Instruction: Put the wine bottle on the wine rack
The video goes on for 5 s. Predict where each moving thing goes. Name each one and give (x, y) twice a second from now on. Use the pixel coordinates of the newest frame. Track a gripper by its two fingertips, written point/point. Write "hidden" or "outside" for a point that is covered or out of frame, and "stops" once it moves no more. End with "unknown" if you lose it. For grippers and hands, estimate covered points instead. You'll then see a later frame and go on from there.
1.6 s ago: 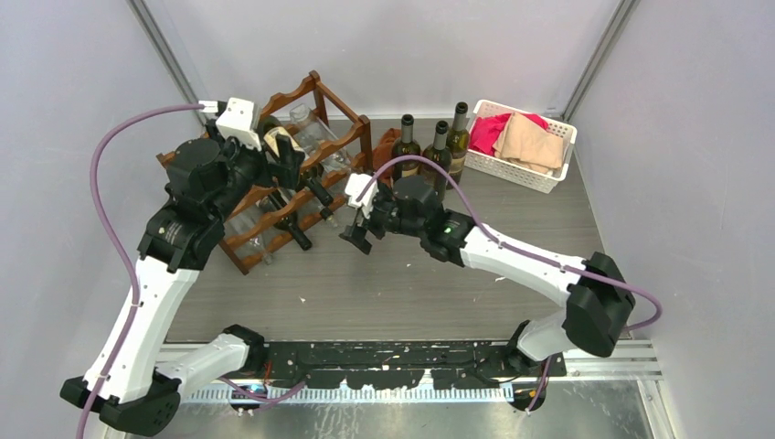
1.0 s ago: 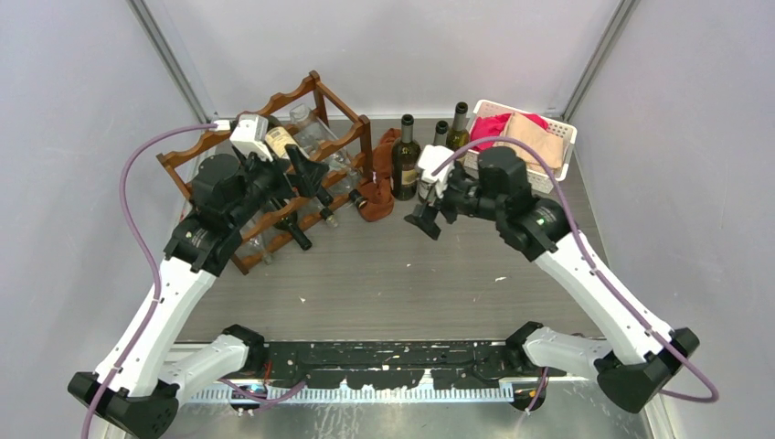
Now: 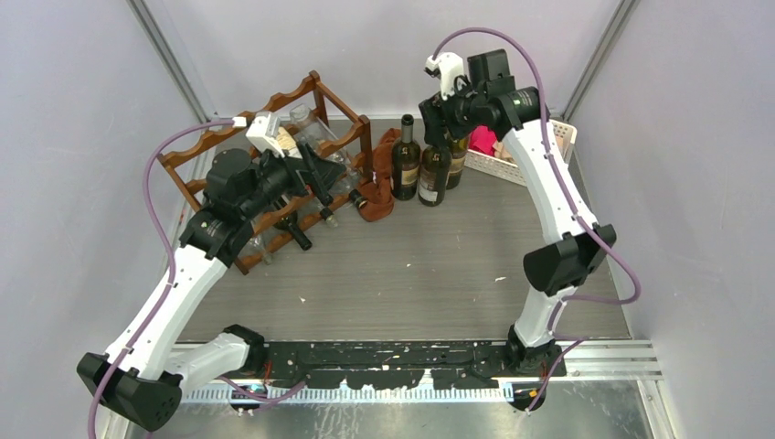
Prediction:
wine bottle with brown and white label: (434, 170) (438, 174) (438, 186) (419, 212) (405, 209) (395, 225) (393, 236) (393, 243) (392, 245) (400, 241) (406, 241)
robot's left gripper: (313, 162)/(343, 164) (321, 161)/(351, 166) (364, 165)/(385, 187) (397, 201)/(411, 234) (396, 202)/(409, 232) (388, 223)/(396, 248) (387, 236)/(391, 261) (386, 244)/(389, 269) (385, 245)/(388, 269) (386, 234)/(391, 267) (369, 211)/(382, 248)
robot's right gripper: (426, 141)/(450, 123) (432, 143)/(442, 136) (450, 154)/(460, 149) (445, 177)/(453, 174) (437, 172)/(443, 169) (439, 193)/(456, 180) (445, 232)/(441, 192) (428, 254)/(416, 215) (423, 251)/(413, 220) (426, 251)/(418, 219) (437, 255)/(437, 224)

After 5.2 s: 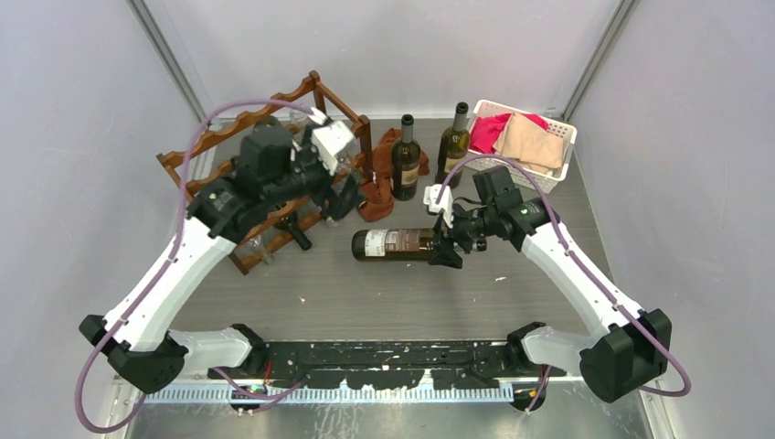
wine bottle with brown and white label: (407, 244) (357, 243) (340, 232) (329, 226) (317, 217) (302, 207) (275, 189) (258, 173) (256, 171) stops
robot's left gripper: (340, 164)/(366, 196) (275, 161)/(306, 179) (279, 168)/(290, 177) (289, 173)/(294, 177) (289, 173)/(294, 176) (289, 146)/(308, 157) (249, 119)/(282, 125) (239, 134)/(273, 139) (232, 134)/(267, 140) (233, 140)/(267, 146) (229, 140)/(264, 146)
robot's right gripper: (428, 260)/(432, 231) (377, 260)/(385, 233) (354, 251)/(365, 226) (343, 245)/(358, 223) (331, 236)/(349, 215) (313, 230)/(333, 210) (286, 213)/(310, 197) (270, 210)/(296, 194) (264, 205)/(290, 188) stops

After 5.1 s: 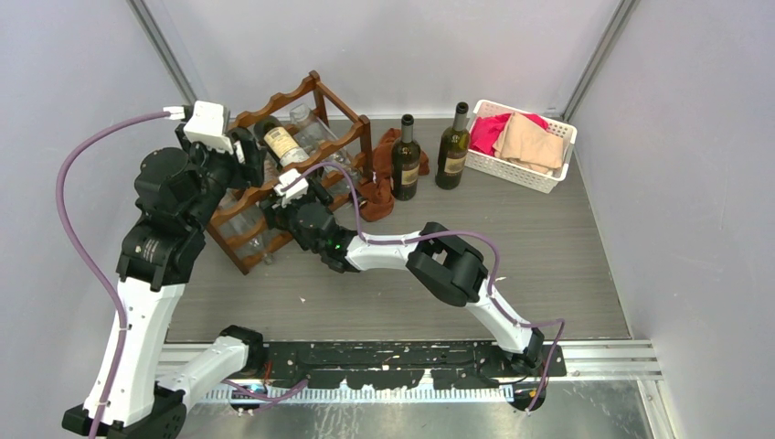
robot's left gripper: (229, 140)/(263, 146) (227, 140)/(262, 145) (226, 139)/(261, 145) (226, 139)/(260, 144) (226, 139)/(260, 144) (225, 137)/(260, 142) (226, 136)/(261, 142) (225, 138)/(260, 143) (228, 137)/(264, 142) (274, 134)/(307, 138) (307, 138)/(332, 138)
robot's right gripper: (262, 199)/(288, 183) (262, 199)/(288, 183) (262, 199)/(288, 183) (262, 199)/(288, 183) (259, 196)/(286, 180) (257, 198)/(284, 181) (259, 201)/(285, 183) (272, 217)/(297, 196) (310, 221)/(327, 189) (400, 168)/(425, 138) (404, 146)/(430, 123)

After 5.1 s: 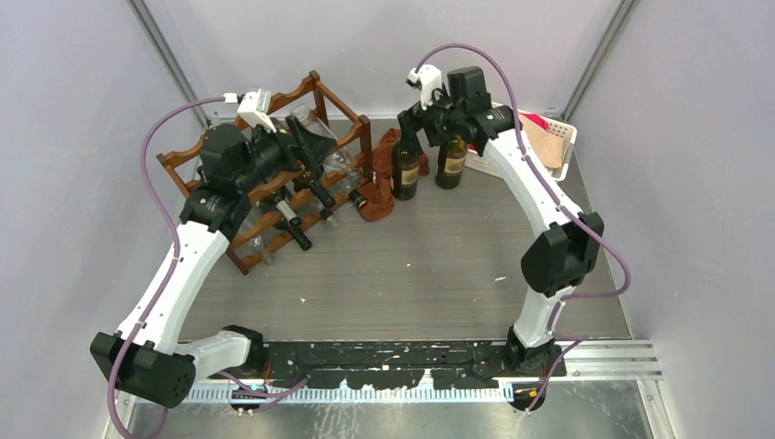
green wine bottle with gold label: (406, 164) (406, 164) (408, 166) (432, 186) (430, 196) (429, 196) (420, 210) (410, 230) (405, 239) stops
robot's left gripper: (309, 139)/(334, 140) (311, 142)/(335, 142) (321, 148)/(343, 151) (381, 183)/(401, 209) (409, 194)/(425, 224) (420, 201)/(429, 224) (402, 219)/(407, 246) (392, 232)/(393, 258) (389, 238)/(390, 263) stops
robot's right gripper: (400, 147)/(425, 126) (394, 142)/(414, 127) (401, 134)/(410, 127) (439, 151)/(448, 145) (449, 165)/(458, 161) (451, 156)/(459, 153) (456, 171)/(479, 154) (446, 228)/(445, 188) (437, 254)/(428, 213) (434, 247)/(430, 214) (436, 249)/(434, 217)

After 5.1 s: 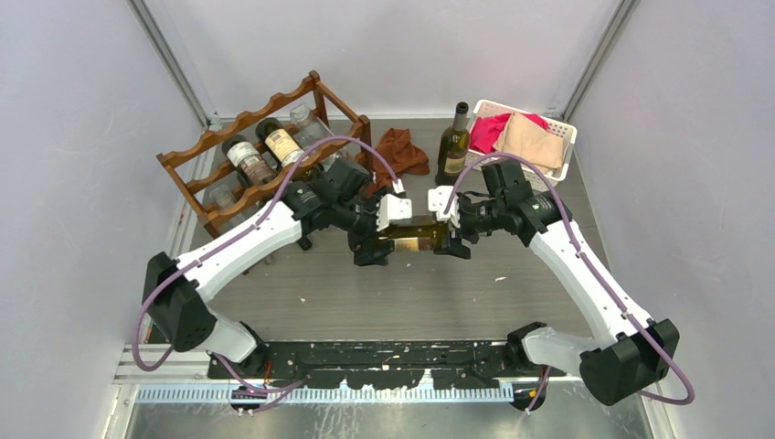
green wine bottle with gold label: (407, 238) (414, 225) (413, 224) (373, 236) (340, 239) (312, 238) (295, 236) (276, 234) (257, 229) (239, 218) (231, 210)
robot's left gripper: (388, 227)/(389, 264) (375, 214)/(380, 254) (346, 177)/(367, 209) (280, 168)/(302, 184) (254, 185)/(267, 197) (257, 191)/(259, 193) (260, 191)/(263, 194) (265, 190)/(272, 196) (235, 154)/(268, 165) (213, 153)/(250, 160) (210, 158)/(248, 165)
robot's right gripper: (435, 249)/(435, 216) (438, 246)/(446, 215) (436, 245)/(446, 216) (394, 255)/(403, 229) (361, 257)/(369, 234) (334, 256)/(344, 234) (311, 258)/(325, 238) (286, 250)/(305, 233) (265, 244)/(286, 229) (248, 238)/(274, 223) (242, 238)/(269, 221)

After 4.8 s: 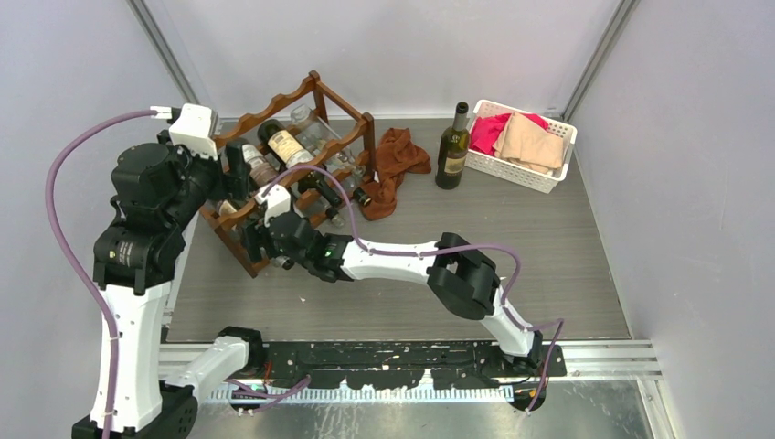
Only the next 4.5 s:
green wine bottle with gold label: (232, 213) (228, 204) (225, 196) (222, 191) (222, 188) stops
robot's right gripper: (245, 239)/(272, 223) (239, 234)/(265, 217) (238, 227)/(265, 210) (232, 219)/(261, 204) (228, 222)/(256, 207) stops

